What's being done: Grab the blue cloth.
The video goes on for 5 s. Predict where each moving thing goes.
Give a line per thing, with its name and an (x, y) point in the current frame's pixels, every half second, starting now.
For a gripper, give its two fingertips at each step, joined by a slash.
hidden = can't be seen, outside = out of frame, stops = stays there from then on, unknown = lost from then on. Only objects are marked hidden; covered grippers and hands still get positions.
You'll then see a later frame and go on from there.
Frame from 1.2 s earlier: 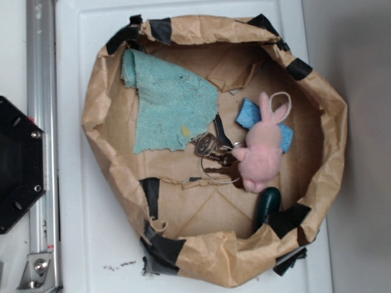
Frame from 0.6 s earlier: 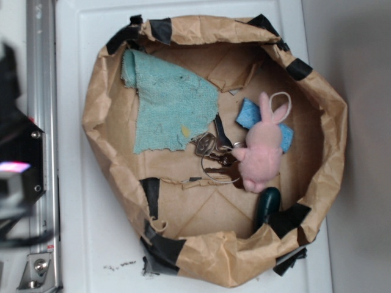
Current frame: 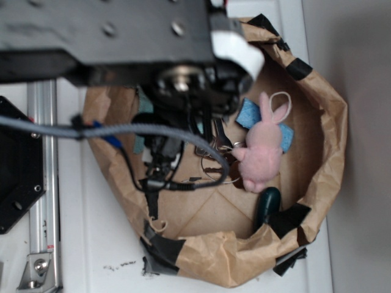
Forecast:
light blue cloth: (169, 103) (169, 103) (169, 103) (169, 103) (169, 103) (169, 103) (171, 104) (174, 106) (179, 104) (189, 101) (197, 110)
black robot gripper: (162, 125)/(186, 76) (143, 123)/(170, 80) (145, 109)/(170, 69) (159, 115)/(183, 78) (157, 120)/(180, 82) (149, 110)/(170, 71) (156, 107)/(174, 76) (167, 108)/(182, 85) (173, 106)/(184, 90) (172, 103)/(179, 92) (174, 111)/(182, 100)

